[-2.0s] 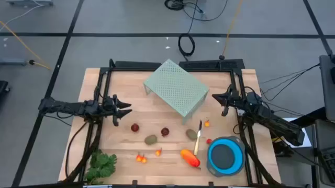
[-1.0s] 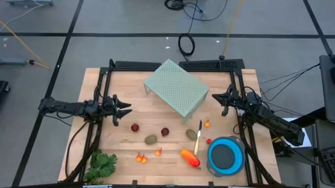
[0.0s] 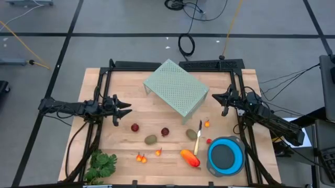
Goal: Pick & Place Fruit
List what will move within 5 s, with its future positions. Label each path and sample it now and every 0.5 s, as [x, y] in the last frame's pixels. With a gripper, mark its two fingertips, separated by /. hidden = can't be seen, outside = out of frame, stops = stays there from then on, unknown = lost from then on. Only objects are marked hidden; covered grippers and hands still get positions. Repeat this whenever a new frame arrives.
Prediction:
robot's right gripper: [212, 96]/[212, 96] [212, 96]/[212, 96] [212, 95]/[212, 95] [215, 91]/[215, 91] [218, 92]/[218, 92] [216, 97]/[216, 97] [214, 107]/[214, 107] [214, 126]/[214, 126] [221, 133]/[221, 133] [223, 137]/[222, 135] [224, 141]/[221, 134]

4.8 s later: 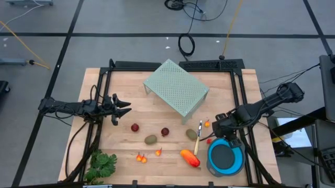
blue and gray colander: [226, 157] [226, 157] [226, 157] [226, 157] [226, 160] [226, 162] [226, 163] [223, 162] [211, 156] [201, 151] [196, 145]
robot's left gripper: [131, 104]/[131, 109] [131, 104]/[131, 109] [131, 104]/[131, 109] [131, 104]/[131, 109] [131, 104]/[131, 109] [131, 104]/[131, 109] [130, 103]/[130, 107] [130, 103]/[130, 107] [131, 103]/[130, 106] [130, 103]/[129, 105] [129, 101]/[127, 103]
robot's right gripper: [224, 141]/[221, 134] [224, 141]/[221, 135] [222, 141]/[220, 136] [221, 140]/[220, 138] [220, 142]/[220, 141] [220, 144]/[219, 144] [223, 147]/[223, 147] [221, 145]/[221, 145] [213, 140]/[213, 140] [207, 137]/[207, 137] [206, 133]/[206, 133]

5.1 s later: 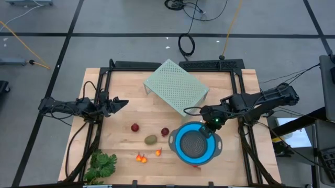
blue and gray colander: [195, 144] [194, 142] [192, 139] [191, 136] [191, 136] [192, 137] [192, 137] [192, 136] [189, 134] [188, 131] [187, 129]
robot's left gripper: [129, 101]/[127, 103] [129, 101]/[127, 103] [125, 95]/[123, 96] [136, 96]/[136, 99] [145, 100]/[147, 104] [151, 110]/[153, 113] [153, 120]/[156, 121] [154, 122]/[157, 122] [156, 120]/[159, 121] [162, 121]/[165, 122] [168, 121]/[171, 122]
robot's right gripper: [205, 132]/[206, 132] [205, 131]/[205, 131] [204, 129]/[204, 129] [202, 127]/[202, 126] [202, 127]/[203, 127] [202, 126]/[203, 126] [202, 126]/[202, 125] [202, 125]/[202, 125] [200, 123]/[200, 123] [198, 120]/[198, 120] [197, 119]/[197, 118]

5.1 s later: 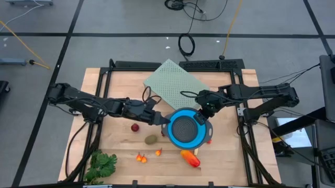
blue and gray colander: [187, 129] [186, 129] [186, 128] [186, 128] [184, 130] [180, 132] [173, 133] [163, 129] [159, 119] [156, 110] [155, 102]
robot's left gripper: [168, 121]/[171, 122] [169, 121]/[171, 121] [170, 120]/[171, 121] [170, 121]/[171, 121] [169, 122]/[169, 122] [166, 124]/[167, 124] [159, 126]/[159, 126] [149, 119]/[149, 119] [142, 112]/[143, 112] [140, 103]/[140, 103] [139, 97]/[139, 97]
robot's right gripper: [197, 119]/[197, 118] [196, 118]/[196, 118] [196, 118]/[196, 118] [196, 119]/[196, 118] [195, 120]/[197, 118] [196, 122]/[198, 120] [198, 121]/[200, 119] [205, 118]/[205, 117] stops

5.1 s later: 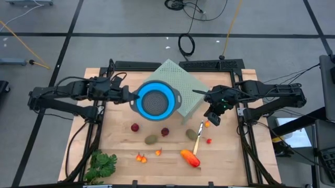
blue and gray colander: [155, 100] [157, 92] [161, 87] [165, 81] [168, 77] [167, 72] [166, 71] [165, 70] [165, 71] [165, 74] [164, 75]
robot's left gripper: [139, 96]/[140, 96] [140, 91]/[141, 90] [141, 87]/[141, 86] [149, 82]/[149, 82] [153, 78]/[153, 77] [152, 74]/[152, 73] [150, 72]/[151, 71] stops
robot's right gripper: [205, 116]/[205, 116] [204, 114]/[204, 114] [208, 110]/[208, 110] [211, 114]/[211, 114] [217, 114]/[217, 114] [220, 113]/[220, 113] stops

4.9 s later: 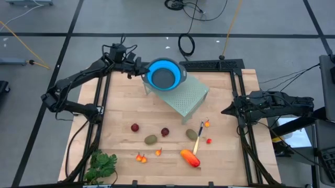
robot's left gripper: [149, 72]/[149, 71] [149, 72]/[150, 72] [151, 72]/[151, 72] [151, 73]/[152, 73] [150, 74]/[151, 73] [149, 73]/[152, 71] [147, 72]/[151, 69] [144, 68]/[147, 65] [136, 61]/[138, 58] [129, 60]/[130, 58] [124, 61]/[125, 60]

